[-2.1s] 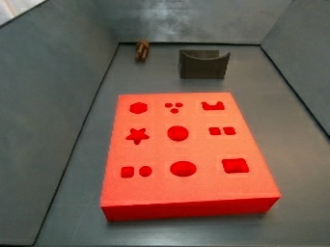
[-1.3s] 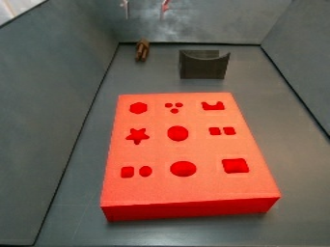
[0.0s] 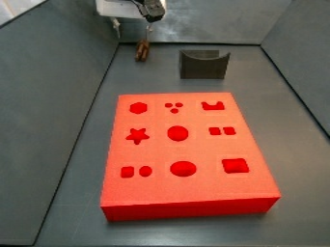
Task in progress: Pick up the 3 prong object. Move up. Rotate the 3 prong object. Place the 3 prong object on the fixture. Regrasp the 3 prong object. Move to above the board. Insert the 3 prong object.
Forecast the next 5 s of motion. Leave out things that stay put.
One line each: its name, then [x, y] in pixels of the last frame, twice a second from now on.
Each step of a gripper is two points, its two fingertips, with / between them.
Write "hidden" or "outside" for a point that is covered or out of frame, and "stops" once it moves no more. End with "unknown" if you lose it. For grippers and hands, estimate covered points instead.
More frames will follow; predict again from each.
brown three-prong object: [142, 50] [141, 50] [136, 51] [134, 51] [134, 50] [134, 45] [136, 33] [141, 28] [141, 27] [134, 26] [132, 24]
gripper: [147, 40]/[123, 38] [148, 46]/[125, 44] [145, 50]/[131, 48] [142, 50]/[132, 48] [142, 48]/[131, 46] [142, 45]/[131, 44] [141, 32]/[130, 31] [153, 27]/[140, 26] [154, 27]/[141, 25] [152, 28]/[142, 25] [150, 29]/[144, 24]

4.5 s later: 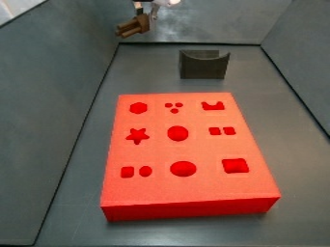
brown three-prong object: [134, 26] [132, 24] [130, 22] [130, 21] [133, 19] [137, 18] [142, 17] [145, 20] [145, 28] [146, 44] [147, 53]
gripper: [152, 28]/[142, 25] [150, 29]/[144, 24] [148, 29]/[146, 24] [146, 29]/[149, 24] [144, 29]/[151, 24] [142, 28]/[152, 25] [141, 27]/[154, 26] [141, 27]/[154, 26] [140, 36]/[153, 36] [141, 52]/[153, 52] [135, 62]/[162, 61]

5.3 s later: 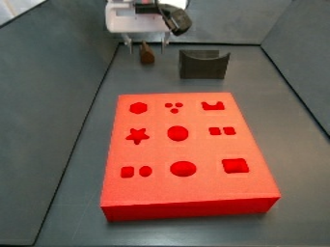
gripper: [135, 55]/[162, 54] [133, 37]/[162, 36] [131, 30]/[161, 27] [134, 34]/[159, 28] [137, 36]/[155, 27] [141, 37]/[151, 26] [147, 38]/[146, 26] [152, 37]/[141, 26] [156, 36]/[137, 27] [159, 34]/[134, 28] [161, 32]/[132, 30]

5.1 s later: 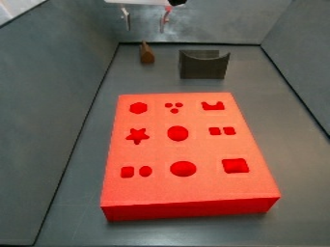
brown three-prong object: [147, 53] [147, 53] [147, 53] [147, 54] [146, 42] [146, 27] [145, 12] [146, 0] [156, 1] [174, 4] [187, 6]
gripper: [161, 32]/[132, 30] [161, 40]/[132, 38] [160, 54]/[133, 53] [155, 63]/[140, 62] [154, 53]/[142, 52] [154, 39]/[141, 39] [154, 19]/[140, 18] outside [167, 7]/[152, 7] [183, 11]/[167, 12] [197, 14]/[182, 15]

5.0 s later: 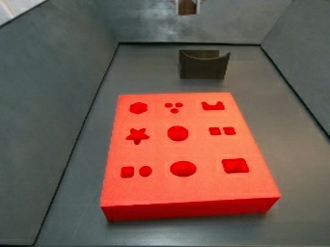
brown three-prong object: [187, 6] [200, 4] [205, 6] [204, 13] [202, 35] [202, 42] [203, 48] [203, 53] stops
gripper: [197, 14]/[182, 15] [212, 7]/[196, 9] [219, 6]/[203, 8] [218, 11]/[202, 12] [214, 38]/[199, 38] [214, 47]/[200, 46] [224, 48]/[192, 47] [230, 25]/[196, 24] [235, 4]/[198, 3] [238, 2]/outside [236, 3]/outside

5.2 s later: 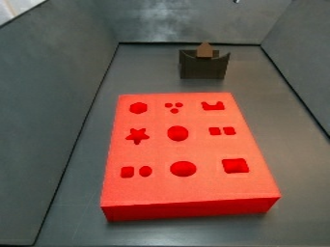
brown three-prong object: [203, 53] [203, 53] [203, 53] [203, 53] [203, 53] [203, 53] [203, 53] hidden hidden [207, 32] [211, 4]
gripper: [235, 3]/outside [233, 0]/outside outside outside outside [222, 23]/[189, 23] [219, 43]/[188, 43] [218, 55]/[188, 55] [210, 55]/[196, 55] [215, 32]/[200, 34] outside/[202, 2]

